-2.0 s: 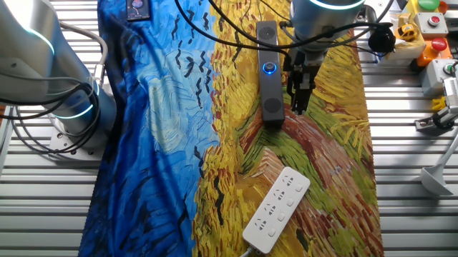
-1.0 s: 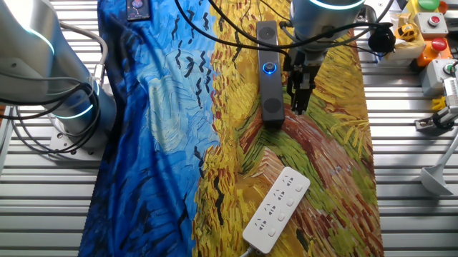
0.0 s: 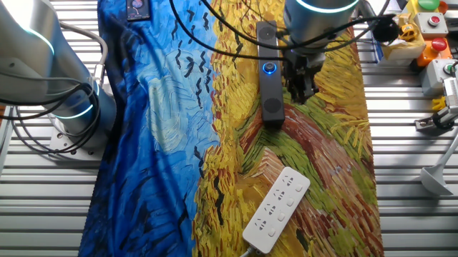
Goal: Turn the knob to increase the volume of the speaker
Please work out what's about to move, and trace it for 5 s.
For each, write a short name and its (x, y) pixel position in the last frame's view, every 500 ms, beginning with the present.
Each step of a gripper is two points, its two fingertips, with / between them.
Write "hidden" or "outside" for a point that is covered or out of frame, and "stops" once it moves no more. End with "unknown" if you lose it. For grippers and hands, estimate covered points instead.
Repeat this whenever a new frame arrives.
gripper: (288, 86)/(294, 100) (291, 93)/(291, 93) (291, 93)/(291, 93) (291, 93)/(291, 93) (289, 87)/(289, 87) (276, 71)/(276, 71) (276, 71)/(276, 71) (270, 61)/(270, 61) (269, 51)/(269, 51) (270, 52)/(270, 52) (265, 50)/(274, 54)

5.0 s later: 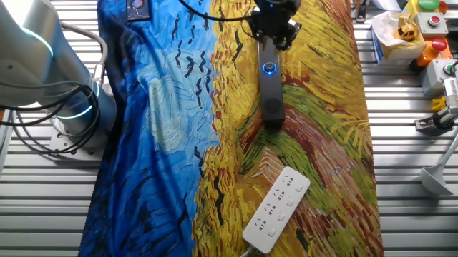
gripper: (265, 50)/(274, 54) (261, 52)/(282, 57) (264, 59)/(280, 62) (266, 65)/(279, 67) (262, 66)/(276, 67) (260, 66)/(274, 68) (263, 67)/(271, 68) (263, 67)/(272, 68) (264, 66)/(272, 68) stops

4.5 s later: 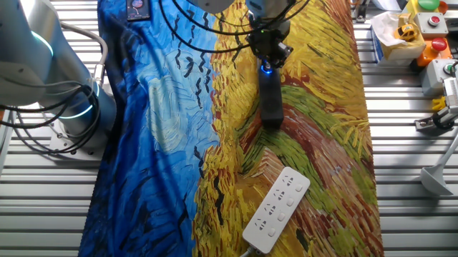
gripper: (265, 65)/(271, 70) (266, 65)/(271, 71) (268, 64)/(270, 71) (269, 64)/(268, 71) (270, 64)/(268, 71) (270, 64)/(269, 72) (270, 63)/(269, 72) (270, 59)/(270, 71) (268, 58)/(274, 68) (265, 60)/(277, 66) (261, 62)/(282, 63)

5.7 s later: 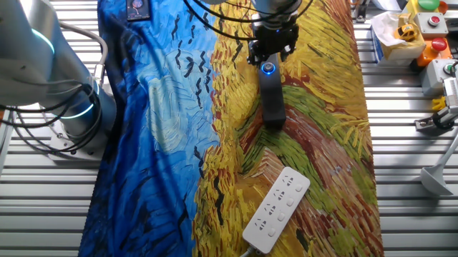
gripper: (260, 68)/(280, 61) (257, 71)/(276, 64) (256, 71)/(274, 64) stops

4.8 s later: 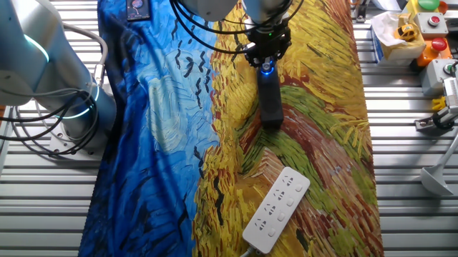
gripper: (261, 70)/(271, 66) (263, 69)/(271, 67) (265, 68)/(273, 67) (266, 66)/(274, 69) (269, 65)/(274, 71) (271, 65)/(274, 72) (272, 65)/(273, 72) stops

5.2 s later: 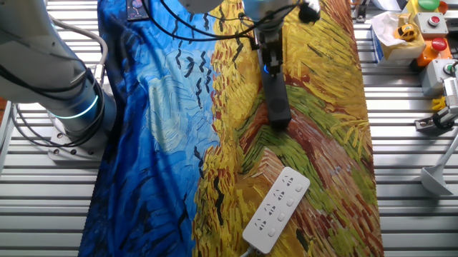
gripper: (271, 62)/(274, 73) (268, 61)/(276, 71) (263, 61)/(282, 69) (263, 64)/(281, 65) (261, 67)/(282, 63) (258, 68)/(275, 64) (261, 69)/(275, 65) stops

